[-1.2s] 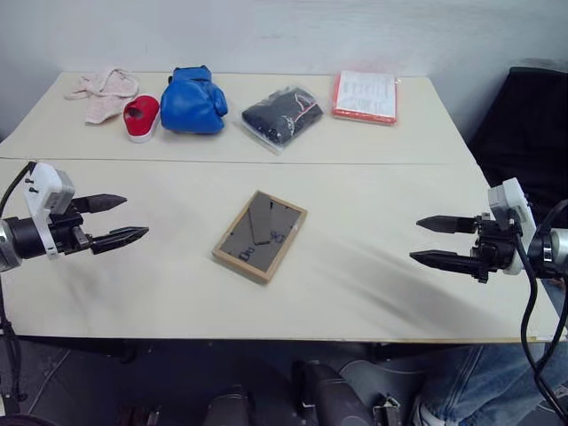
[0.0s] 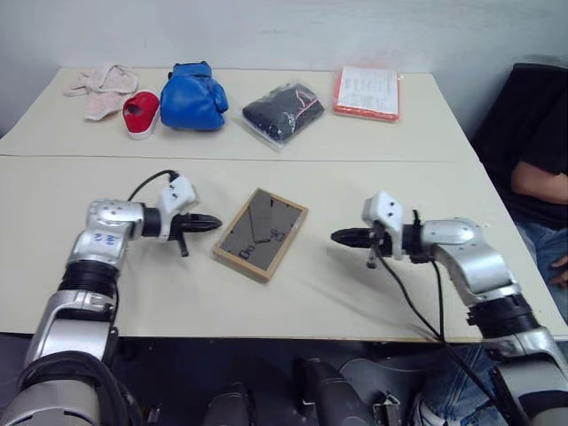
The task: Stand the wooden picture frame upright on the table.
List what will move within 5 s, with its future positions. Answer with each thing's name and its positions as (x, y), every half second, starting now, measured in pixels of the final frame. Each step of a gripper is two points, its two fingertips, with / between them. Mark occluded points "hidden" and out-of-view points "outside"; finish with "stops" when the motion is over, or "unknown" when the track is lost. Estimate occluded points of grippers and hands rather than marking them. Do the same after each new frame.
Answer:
wooden picture frame: (260, 236) (268, 241) (275, 244) (277, 241) (275, 229) (276, 218) (278, 214) (277, 206) (274, 196) (272, 196) (272, 204)
left gripper: (221, 221)/(222, 224) (231, 242)/(228, 245) (245, 256)/(239, 260) (275, 258)/(268, 263) (269, 249)/(264, 253) (267, 241)/(261, 244) (269, 238)/(263, 240) (266, 230)/(261, 233) (225, 222)/(229, 237) (186, 214)/(203, 244) (188, 205)/(210, 240)
right gripper: (331, 235)/(331, 238) (321, 240)/(322, 242) (318, 244)/(319, 246) (311, 252)/(311, 254) (320, 236)/(318, 248) (303, 214)/(292, 249) (299, 210)/(289, 220) (309, 205)/(306, 175) (295, 194)/(292, 176) (293, 204)/(289, 197) (291, 221)/(282, 240)

